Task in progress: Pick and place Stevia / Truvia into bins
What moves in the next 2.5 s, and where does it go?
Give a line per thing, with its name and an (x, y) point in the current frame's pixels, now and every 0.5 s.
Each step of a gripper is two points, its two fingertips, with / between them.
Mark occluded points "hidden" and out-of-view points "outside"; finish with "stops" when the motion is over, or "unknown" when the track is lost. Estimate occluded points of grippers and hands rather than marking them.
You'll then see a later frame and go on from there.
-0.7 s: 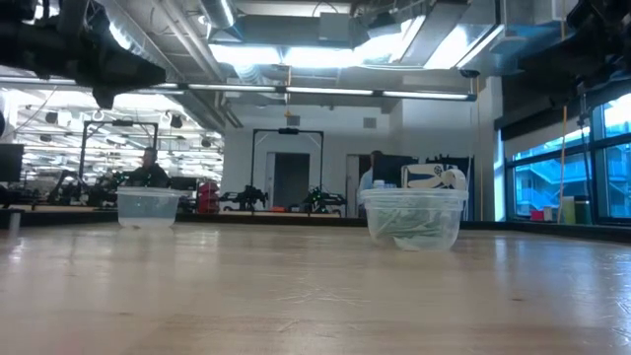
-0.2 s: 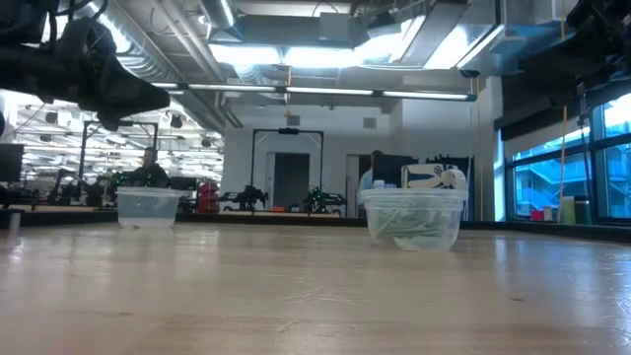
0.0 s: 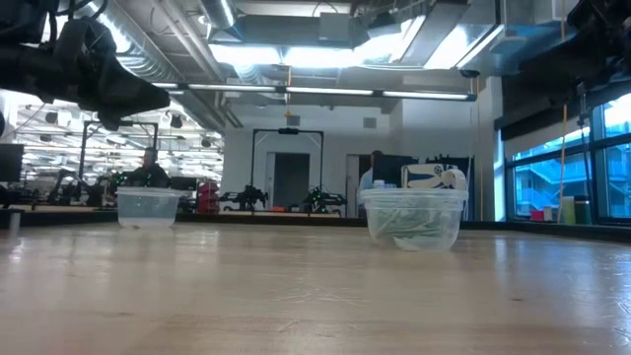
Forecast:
robot's right gripper: (524, 67)/(513, 81) (527, 84)/(516, 94) (515, 104)/(505, 111) (516, 104)/(506, 116) stops

